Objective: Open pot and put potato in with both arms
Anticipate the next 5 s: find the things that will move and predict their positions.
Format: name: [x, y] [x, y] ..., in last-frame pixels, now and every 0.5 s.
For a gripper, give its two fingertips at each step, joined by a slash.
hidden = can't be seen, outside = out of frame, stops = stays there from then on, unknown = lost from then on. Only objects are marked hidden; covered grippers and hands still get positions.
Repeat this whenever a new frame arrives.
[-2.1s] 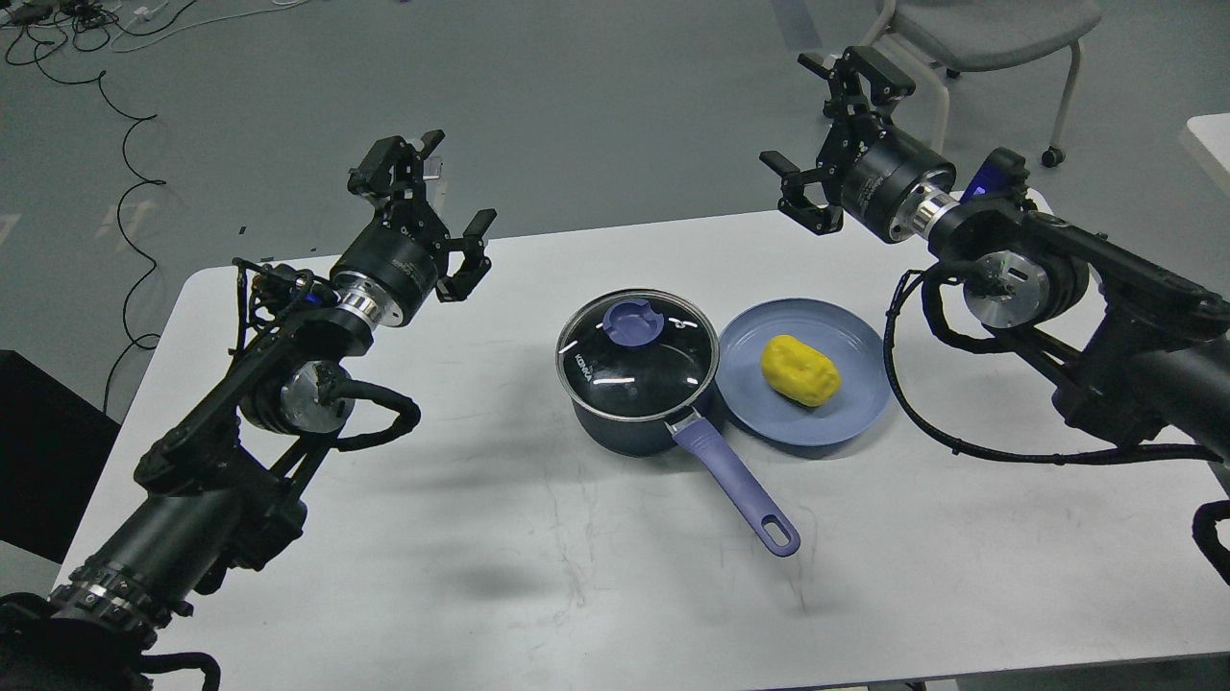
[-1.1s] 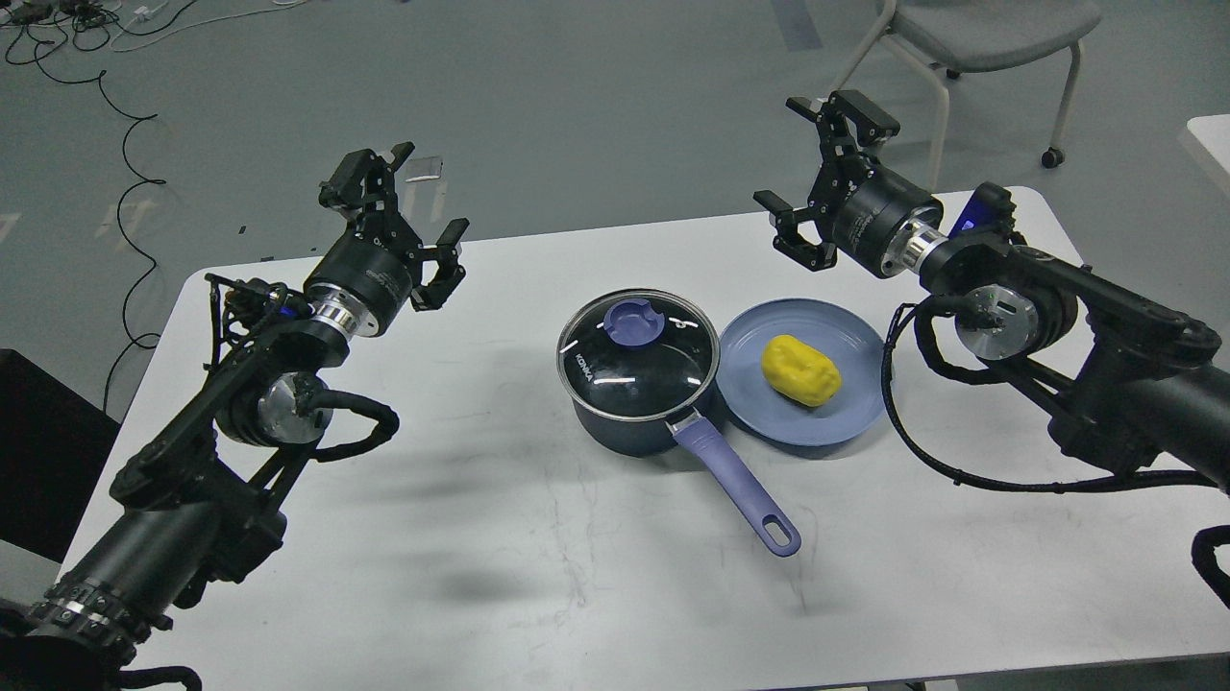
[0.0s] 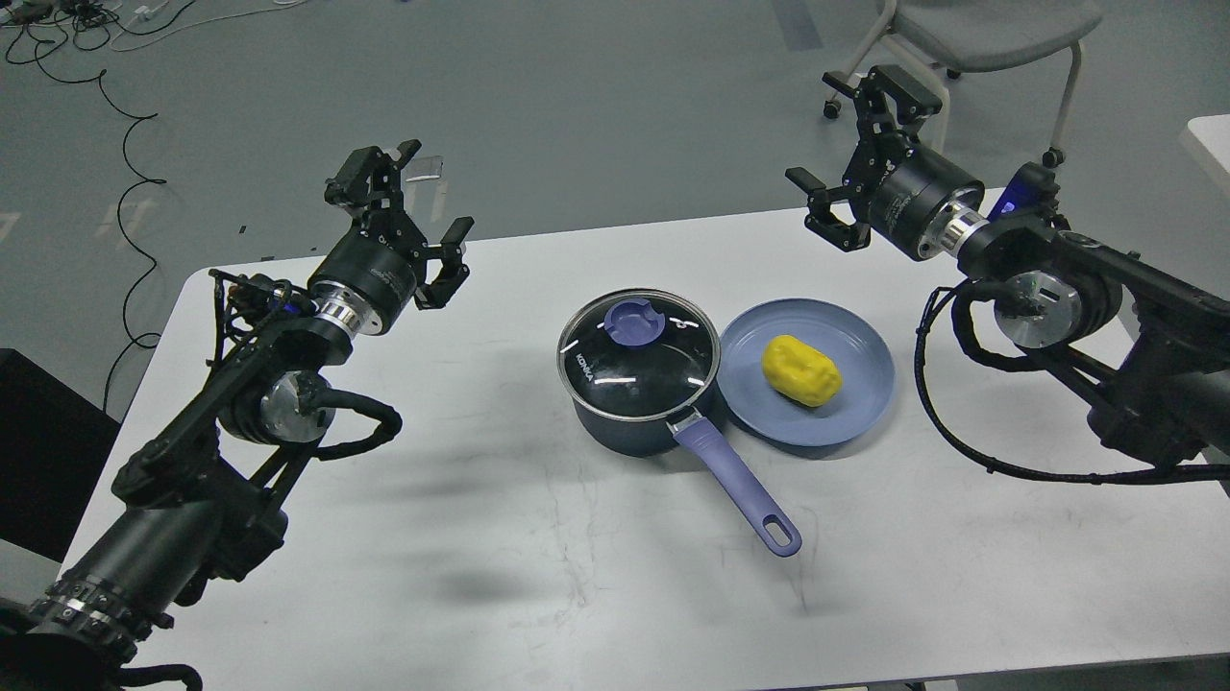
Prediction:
robot's left gripper: [405, 137]/[458, 206] [426, 127]/[450, 198] [575, 177]/[516, 167] [722, 285]/[668, 216] [696, 321]/[643, 262] [691, 339]/[639, 281] [690, 357]/[639, 300] [682, 341]/[630, 289] [681, 339]/[635, 293] [673, 342]/[627, 296] [665, 331]/[637, 304]
robot's right gripper: [832, 75]/[794, 163] [962, 77]/[914, 163] [1024, 85]/[970, 169] [1034, 92]/[980, 174] [1042, 110]/[990, 191] [1050, 120]/[999, 200] [1053, 130]/[1004, 209] [1059, 132]/[1009, 211] [1059, 137]/[1010, 215] [1065, 147]/[1016, 225] [1072, 154]/[1023, 230]

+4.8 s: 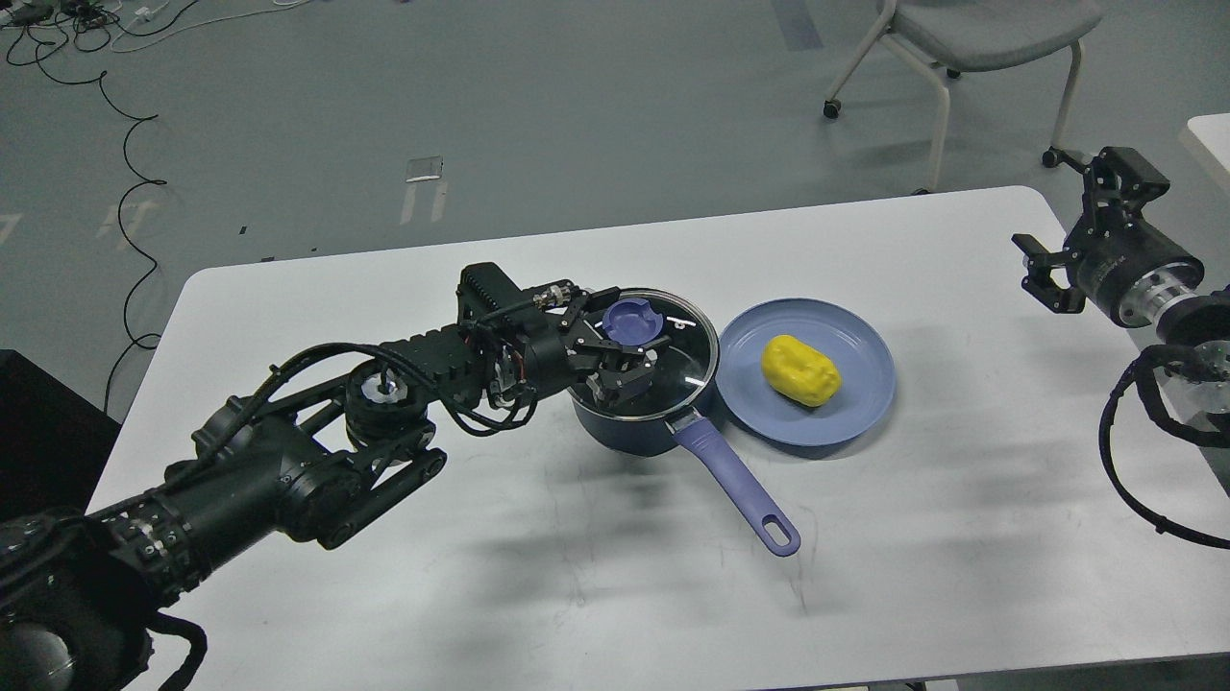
glass lid with blue knob: [638, 353] [634, 346] [558, 283] [469, 366] [411, 430] [421, 432] stops
yellow potato: [801, 370] [801, 370] [801, 370] [801, 370] [801, 370] [801, 370] [801, 370] [801, 370] [801, 366] [730, 346] [637, 322]
robot's left gripper: [668, 333]/[637, 303] [661, 322]/[632, 295] [571, 257]/[540, 232] [461, 361]/[432, 338] [435, 413]/[405, 392] [439, 408]/[388, 377] [401, 216]/[345, 215] outside/[339, 81] [310, 12]/[325, 96] [319, 22]/[332, 105] [319, 33]/[331, 114]
robot's right gripper: [1071, 153]/[1023, 230] [1072, 156]/[1023, 232] [1060, 153]/[1011, 229] [1051, 155]/[1004, 231] [1046, 156]/[999, 231] [1036, 163]/[992, 238] [851, 155]/[873, 211] [799, 357]/[851, 330] [777, 388]/[796, 375] [751, 297]/[768, 285] [585, 356]/[633, 315]

